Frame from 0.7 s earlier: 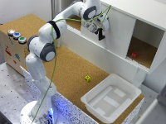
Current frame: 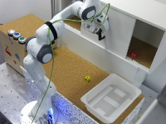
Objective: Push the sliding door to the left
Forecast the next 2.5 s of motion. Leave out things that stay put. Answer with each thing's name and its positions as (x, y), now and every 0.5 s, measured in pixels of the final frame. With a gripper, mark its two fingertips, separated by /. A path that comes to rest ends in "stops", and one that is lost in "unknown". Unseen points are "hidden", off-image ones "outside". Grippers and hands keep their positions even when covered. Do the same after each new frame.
gripper: (102, 32)/(95, 29) (103, 30)/(95, 27) (103, 30)/(94, 27) (103, 30)/(95, 27) (104, 31)/(96, 28) (101, 30)/(99, 29)

